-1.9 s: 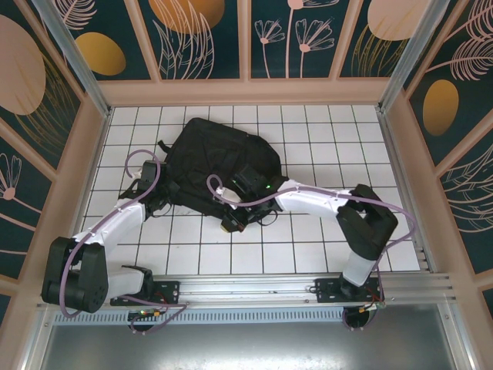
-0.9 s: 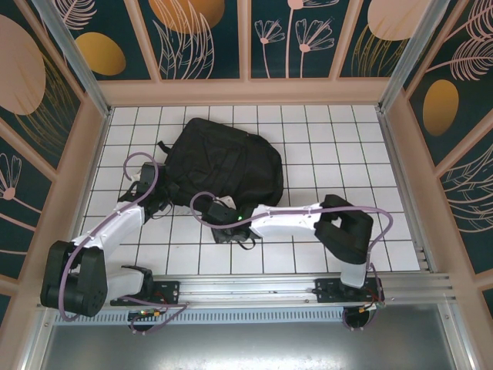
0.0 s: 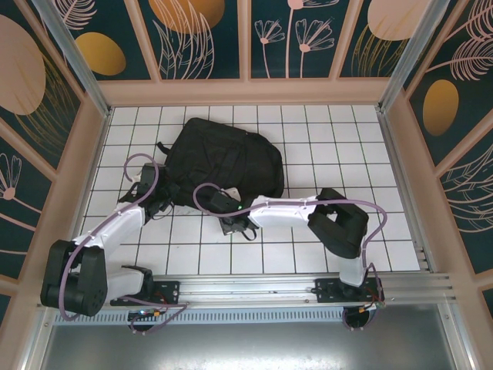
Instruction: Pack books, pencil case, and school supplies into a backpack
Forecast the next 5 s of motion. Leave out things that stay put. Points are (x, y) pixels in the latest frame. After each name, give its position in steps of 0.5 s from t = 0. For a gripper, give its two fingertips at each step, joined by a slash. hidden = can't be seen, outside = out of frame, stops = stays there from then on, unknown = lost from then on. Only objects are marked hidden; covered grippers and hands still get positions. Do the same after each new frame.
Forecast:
black backpack: (222, 170) (220, 167) (220, 167) (218, 168) (216, 168) (215, 168) (215, 168) (214, 167) (211, 166) (208, 165) (206, 165)
robot's left gripper: (172, 188)/(172, 188) (167, 187)/(167, 187) (162, 193)/(172, 181) (167, 202)/(178, 181) (195, 205)/(199, 189) (199, 206)/(201, 195) (203, 205)/(205, 196) (200, 196)/(200, 196) (196, 196)/(196, 196) (192, 196)/(192, 195) (190, 194)/(191, 194)
robot's right gripper: (234, 219)/(235, 219) (238, 211)/(238, 211) (233, 213)/(233, 213) (212, 207)/(213, 207) (211, 207)/(212, 207) (212, 206)/(212, 206) (213, 207)/(213, 207) (223, 209)/(224, 209) (233, 201)/(234, 201) (240, 200)/(241, 200) (245, 200)/(246, 200)

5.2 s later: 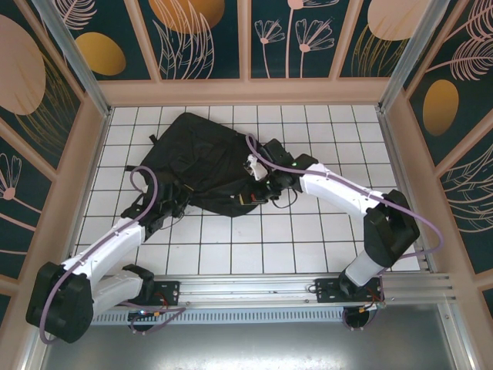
black backpack: (205, 165) (206, 167) (205, 169) (203, 171) (203, 170) (203, 170) (208, 169) (213, 167) (220, 165) (229, 162) (239, 159)
robot's left gripper: (187, 193)/(188, 191) (179, 197)/(190, 178) (192, 213)/(201, 193) (196, 204)/(197, 202) (195, 202)/(195, 201) (194, 199)/(195, 199) (171, 193)/(188, 175) (153, 207)/(154, 206) (177, 160)/(184, 152) (187, 176)/(197, 166) (191, 184)/(199, 175)
robot's right gripper: (243, 202)/(243, 202) (219, 206)/(220, 206) (215, 204)/(215, 204) (218, 209)/(219, 209) (230, 209)/(231, 209) (237, 202)/(237, 202) (240, 202)/(240, 202) (238, 204)/(238, 204) (203, 199)/(203, 199) (213, 193)/(213, 194) (214, 197)/(214, 197)

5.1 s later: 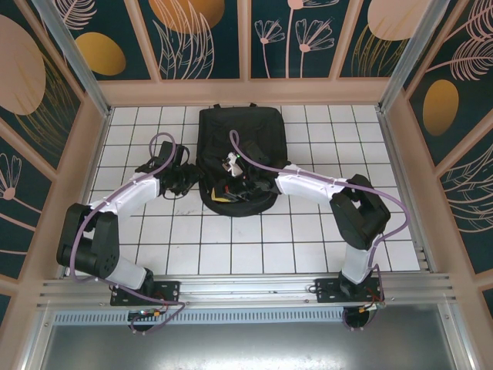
black backpack: (240, 159) (240, 159) (240, 159) (240, 160) (239, 160) (238, 160) (237, 160) (236, 160) (234, 160) (231, 160) (227, 159)
robot's left gripper: (192, 184)/(199, 176) (199, 177)/(201, 176) (196, 175)/(196, 175) (196, 177)/(196, 176) (186, 179)/(194, 167) (196, 189)/(202, 180) (203, 186)/(203, 186) (198, 187)/(199, 186) (195, 185)/(195, 185) (184, 184)/(185, 184) (171, 179)/(182, 170)
robot's right gripper: (214, 197)/(214, 197) (206, 198)/(207, 198) (212, 202)/(212, 202) (220, 201)/(220, 201) (213, 200)/(213, 200) (210, 198)/(210, 198) (208, 197)/(209, 197) (217, 202)/(217, 202) (226, 201)/(226, 201) (235, 204)/(236, 204) (239, 204)/(240, 204)

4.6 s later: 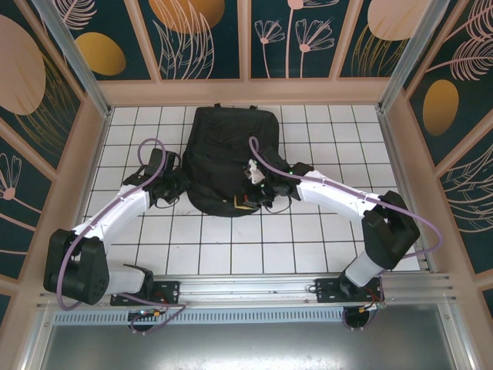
black backpack: (230, 160) (226, 159) (222, 158) (217, 156) stops
robot's left gripper: (184, 184)/(184, 184) (166, 176)/(180, 164) (162, 193)/(173, 179) (173, 203)/(177, 198) (169, 188)/(175, 179) (179, 197)/(184, 189) (175, 200)/(183, 189) (178, 204)/(182, 197) (179, 200)/(179, 199) stops
robot's right gripper: (237, 204)/(238, 205) (233, 202)/(234, 202) (187, 194)/(188, 194) (183, 196)/(183, 196) (186, 204)/(186, 204) (186, 203)/(186, 203) (188, 201)/(188, 201) (188, 201)/(189, 201) (195, 206)/(195, 206) (222, 203)/(222, 203) (238, 198)/(239, 198)

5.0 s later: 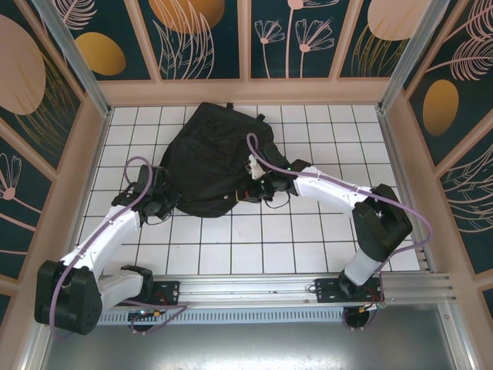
black backpack: (217, 158) (214, 157) (211, 155) (210, 155) (210, 155) (210, 155) (214, 155) (233, 156) stops
robot's left gripper: (175, 198)/(175, 198) (165, 191)/(176, 178) (180, 207)/(188, 191) (185, 203)/(188, 194) (185, 199)/(185, 198) (186, 200)/(187, 199) (184, 202)/(193, 187) (168, 182)/(187, 165) (170, 168)/(192, 159) (148, 155)/(177, 147) (122, 171)/(150, 162)
robot's right gripper: (238, 198)/(239, 198) (205, 190)/(205, 190) (201, 190)/(201, 191) (198, 194)/(198, 194) (204, 194)/(205, 195) (228, 189)/(229, 189) (236, 185)/(236, 185) (278, 175)/(278, 175) (289, 181)/(302, 187) (312, 148)/(337, 156) (341, 151)/(371, 158)

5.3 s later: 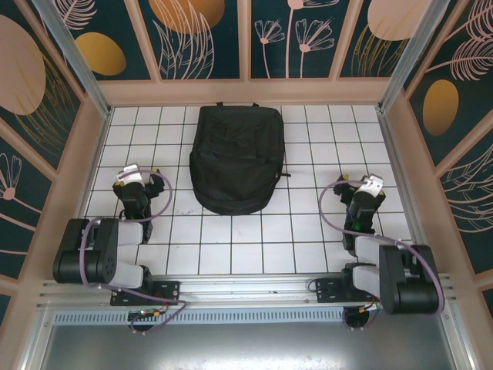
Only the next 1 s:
robot's left gripper: (125, 179)/(152, 170) (131, 170)/(158, 165) (134, 168)/(162, 165)
robot's right gripper: (349, 177)/(375, 187) (338, 168)/(364, 172) (332, 167)/(359, 168)

